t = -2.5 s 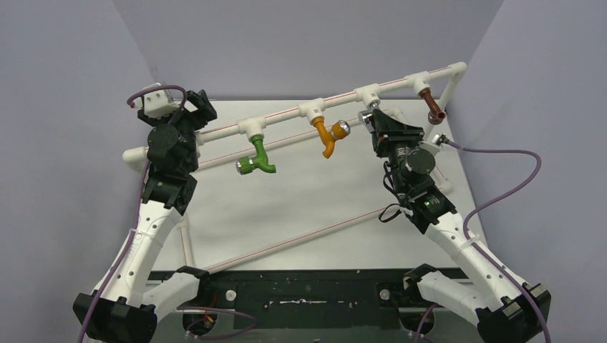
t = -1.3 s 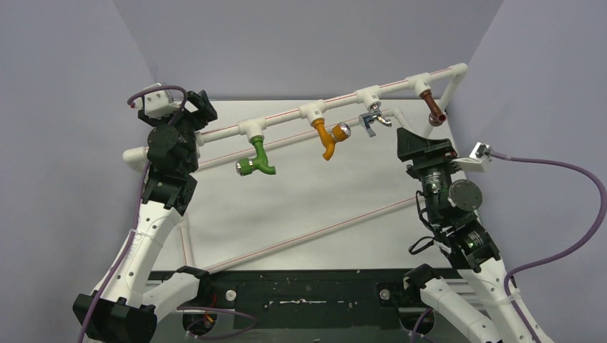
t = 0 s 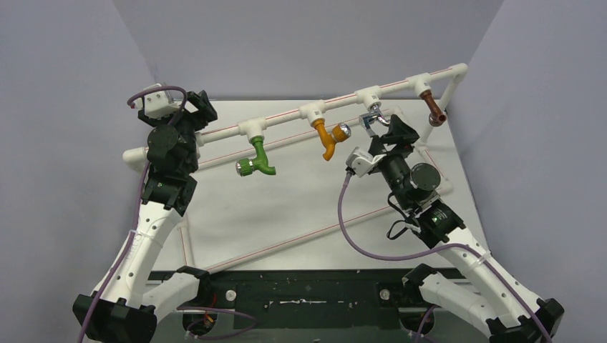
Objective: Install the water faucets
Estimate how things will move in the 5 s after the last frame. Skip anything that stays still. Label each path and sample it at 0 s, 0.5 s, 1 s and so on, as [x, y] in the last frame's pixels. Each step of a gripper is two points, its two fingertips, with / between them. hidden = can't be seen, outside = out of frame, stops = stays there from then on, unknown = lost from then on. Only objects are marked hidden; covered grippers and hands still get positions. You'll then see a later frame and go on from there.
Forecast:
chrome faucet: [374, 119] [374, 118] [376, 116] [381, 112] [388, 113] stops
robot's right gripper: [376, 135]/[390, 117] [379, 118]/[388, 107] [379, 115]/[383, 112] [376, 116]/[383, 115] [377, 115]/[380, 117] [376, 115]/[376, 117] [375, 116]/[375, 119] [378, 114]/[377, 129] [396, 123]/[405, 137] [400, 128]/[428, 125] [398, 139]/[423, 120]

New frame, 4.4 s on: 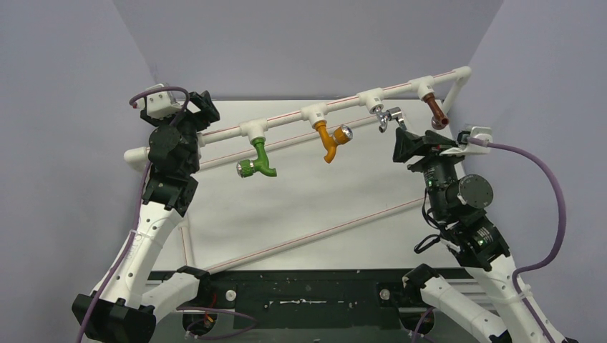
robot's right gripper: [399, 127]/[423, 129] [399, 137]/[427, 120] [389, 142]/[402, 122] [383, 125]/[390, 111] [389, 119]/[391, 117] [386, 122]/[388, 120] [381, 123]/[383, 123] [377, 122]/[378, 122] [375, 98]/[375, 98] [389, 94]/[399, 98] [385, 105]/[408, 107]

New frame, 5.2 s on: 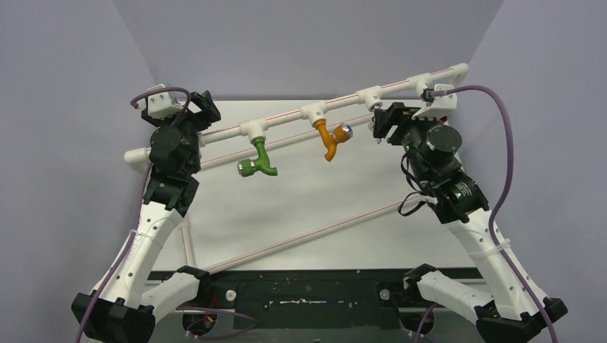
robot's right gripper: [379, 110]/[402, 111] [374, 114]/[393, 114] [373, 116]/[389, 117] [373, 118]/[379, 119] [369, 116]/[373, 118] [366, 112]/[368, 116] [366, 107]/[365, 112] [365, 108]/[365, 121] [378, 112]/[391, 121] [379, 129]/[406, 116] [376, 141]/[390, 120]

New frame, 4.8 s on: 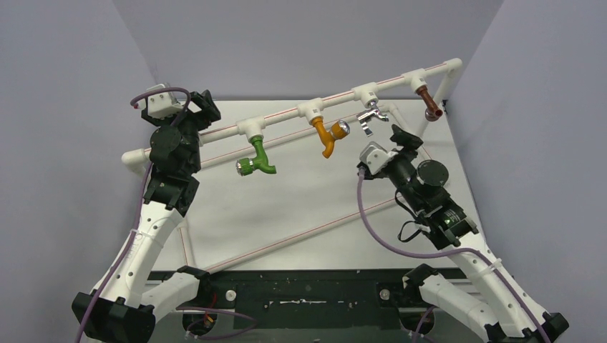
robot's left gripper: [183, 104]/[209, 94] [184, 104]/[210, 94] [183, 103]/[210, 94] [183, 103]/[209, 94] [183, 104]/[209, 94] [184, 104]/[210, 94] [187, 104]/[213, 96] [191, 105]/[220, 97] [192, 107]/[224, 98] [182, 105]/[217, 99] [184, 114]/[219, 108]
robot's right gripper: [373, 146]/[391, 126] [378, 129]/[390, 110] [375, 118]/[378, 112] [373, 115]/[375, 113] [373, 109]/[373, 109] [381, 113]/[397, 102] [376, 133]/[381, 114] [381, 120]/[383, 111] [383, 112]/[385, 107] [376, 110]/[381, 105] [358, 120]/[364, 117]

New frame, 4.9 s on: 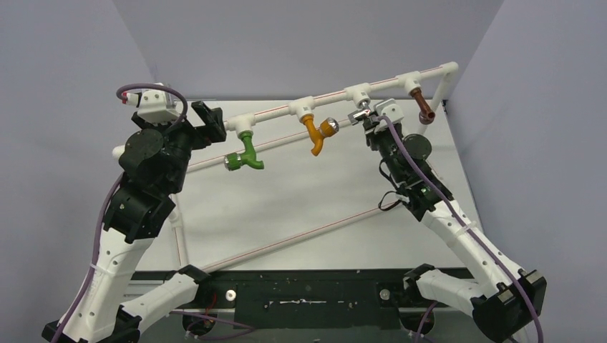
chrome faucet: [362, 114] [344, 123] [336, 128] [336, 128] [336, 128] [333, 125] stops
white pipe frame: [295, 156] [278, 164] [270, 168] stops
robot's left gripper: [183, 113]/[218, 107] [189, 114]/[224, 109] [192, 122]/[227, 119] [194, 124]/[228, 122] [196, 125]/[231, 124] [197, 127]/[232, 127] [198, 129]/[233, 129] [199, 131]/[234, 131] stops
robot's right gripper: [365, 116]/[371, 113] [337, 134]/[351, 130] [344, 145]/[362, 120] [343, 144]/[343, 126] [336, 136]/[333, 125] [335, 126]/[335, 124] [339, 122]/[339, 122] [341, 128]/[353, 107] [344, 140]/[342, 123] [340, 128]/[338, 116] [335, 120]/[334, 114]

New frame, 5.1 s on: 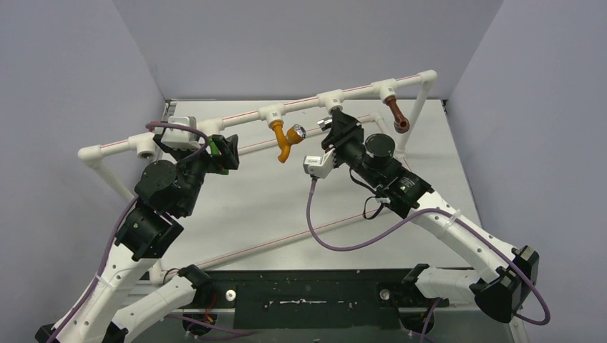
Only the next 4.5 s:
robot's right gripper: [334, 118]/[334, 113] [332, 117]/[334, 111] [330, 114]/[337, 109] [331, 113]/[340, 111] [332, 117]/[342, 117] [341, 122]/[370, 116] [335, 121]/[363, 109] [329, 119]/[349, 110] [332, 112]/[335, 110] [328, 114]/[336, 112]

